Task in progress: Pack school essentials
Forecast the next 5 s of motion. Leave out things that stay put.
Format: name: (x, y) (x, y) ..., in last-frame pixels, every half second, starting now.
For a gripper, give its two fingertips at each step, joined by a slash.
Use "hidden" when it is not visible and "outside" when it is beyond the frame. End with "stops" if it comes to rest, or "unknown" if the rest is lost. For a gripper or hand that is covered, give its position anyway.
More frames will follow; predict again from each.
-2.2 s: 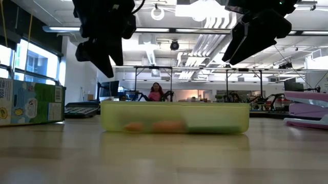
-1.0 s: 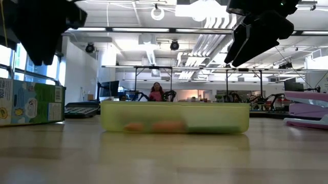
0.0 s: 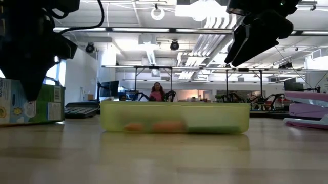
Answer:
Crayola marker box: (25, 101) (39, 95) (53, 89) (84, 66) (127, 29) (138, 17) (139, 10) (136, 3) (132, 0) (135, 0) (137, 1)
robot's left gripper: (29, 100)/(40, 103) (33, 102)/(41, 103) (41, 102)/(44, 102) (87, 70)/(89, 68) (130, 32)/(131, 29) (139, 25)/(140, 23) (138, 15)/(139, 16) (132, 1)/(132, 5) outside outside outside/(134, 6)
robot's right gripper: (233, 65)/(226, 63) (233, 65)/(226, 63) (233, 65)/(226, 63) (233, 65)/(226, 63) (233, 65)/(226, 63) (232, 65)/(226, 62) (228, 61)/(225, 62) (209, 46)/(215, 56) outside/(189, 9) outside/(176, 6) outside/(166, 20)

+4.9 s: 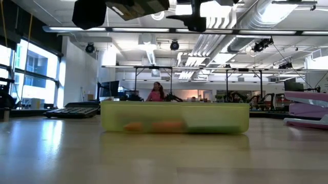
Crayola marker box: (136, 0) (138, 3) (139, 2) (140, 1) (141, 0) hidden hidden hidden hidden (156, 0) (180, 19)
robot's left gripper: outside/(133, 4) (136, 1)/(135, 8) (136, 1)/(135, 8) (136, 2)/(136, 9) (139, 2)/(138, 13) outside/(137, 15) outside/(137, 14) outside/(140, 9) outside/(141, 10) outside/(153, 12) (149, 1)/(155, 12)
robot's right gripper: outside/(168, 16) outside/(160, 19) outside/(158, 11) outside/(157, 8) outside/(156, 7) outside/(158, 9) outside/(159, 5) outside/(166, 6) outside/(168, 4) outside/(174, 2) (184, 5)/(184, 14)

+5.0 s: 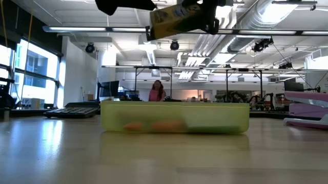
Crayola marker box: (180, 19) (185, 45) (189, 70) (190, 87) (190, 96) (189, 105) (184, 112) stops
robot's left gripper: (149, 1)/(155, 12) outside/(153, 1) (158, 9)/(163, 15) (156, 35)/(157, 37) (141, 50)/(138, 47) (133, 54)/(129, 49) (119, 82)/(114, 82) (114, 108)/(110, 112) (117, 107)/(112, 112) (117, 91)/(109, 94) (104, 98)/(104, 98)
robot's right gripper: (184, 5)/(184, 14) (190, 35)/(191, 44) (196, 57)/(197, 66) (193, 73)/(194, 82) (194, 78)/(196, 87) (194, 73)/(196, 92) (192, 64)/(192, 82) (190, 47)/(191, 61) (192, 60)/(195, 69) (200, 83)/(202, 86) (201, 100)/(201, 100)

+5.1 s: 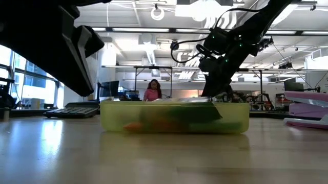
Crayola marker box: (184, 112) (184, 112) (184, 112) (184, 112) (188, 112) (196, 112) (199, 112) (195, 112) (191, 112) (191, 113) (196, 113)
translucent yellow-green pencil case: (175, 117) (175, 117) (175, 117) (175, 117) (178, 117) (185, 117) (188, 117) (185, 117) (181, 117) (180, 116) (183, 114)
robot's left gripper: (105, 102)/(104, 102) (116, 120)/(116, 120) (119, 120)/(119, 120) (125, 119)/(125, 119) (125, 119)/(125, 119) (129, 117)/(129, 117) (128, 117)/(128, 117) (119, 114)/(119, 114) (112, 113)/(112, 113) (105, 111)/(105, 111) (101, 98)/(101, 98)
robot's right gripper: (201, 101)/(202, 101) (200, 101)/(203, 103) (202, 118)/(205, 119) (202, 118)/(205, 119) (203, 118)/(203, 118) (202, 110)/(202, 110) (204, 105)/(204, 105) (204, 102)/(204, 102) (204, 100)/(204, 100) stops

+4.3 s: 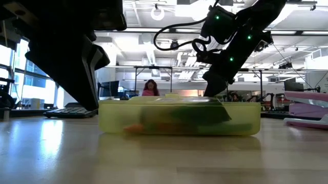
Crayola marker box: (189, 112) (194, 113) (200, 113) (204, 113) (207, 113) stops
translucent yellow-green pencil case: (179, 117) (182, 115) (184, 113) (187, 112) (188, 111) (188, 111) (189, 110) (189, 107) stops
robot's left gripper: (108, 115)/(108, 115) (99, 104)/(99, 104) (102, 95)/(102, 95) (111, 95)/(111, 95) (113, 99)/(113, 99) (119, 101)/(119, 101) (129, 95)/(129, 95) (141, 91)/(141, 91) (142, 86)/(142, 86) stops
robot's right gripper: (204, 100)/(204, 99) (203, 99)/(203, 99) (200, 89)/(200, 89) (203, 84)/(203, 84) (204, 82)/(204, 82) (205, 82)/(205, 82) (203, 77)/(203, 76) (200, 70)/(200, 70) (200, 70)/(200, 70) (200, 70)/(201, 70) (198, 68)/(200, 66)

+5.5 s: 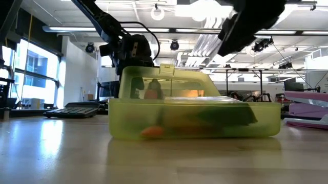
Crayola marker box: (208, 113) (208, 113) (206, 113) (199, 113) (191, 112) (190, 112) (194, 112) (192, 113) (187, 113) (181, 113) (172, 114)
translucent yellow-green pencil case: (188, 106) (188, 106) (186, 104) (179, 99) (172, 94) (171, 92) (174, 92) (174, 96) (174, 105) (172, 109) (169, 110)
robot's left gripper: (142, 87)/(142, 87) (143, 87)/(143, 87) (145, 86)/(145, 86) (144, 80)/(144, 80) (141, 80)/(141, 80) (139, 88)/(139, 88) (139, 89)/(139, 89) (138, 93)/(138, 93) (140, 96)/(140, 96) (142, 99)/(142, 99) (146, 91)/(146, 91)
robot's right gripper: (224, 47)/(219, 55) (252, 81)/(238, 90) (214, 99)/(208, 106) (195, 95)/(194, 101) (185, 94)/(187, 99) (185, 95)/(188, 100) (213, 97)/(211, 102) (251, 55)/(242, 65) (193, 62)/(194, 64) (194, 94)/(196, 93) (196, 95)/(198, 95)

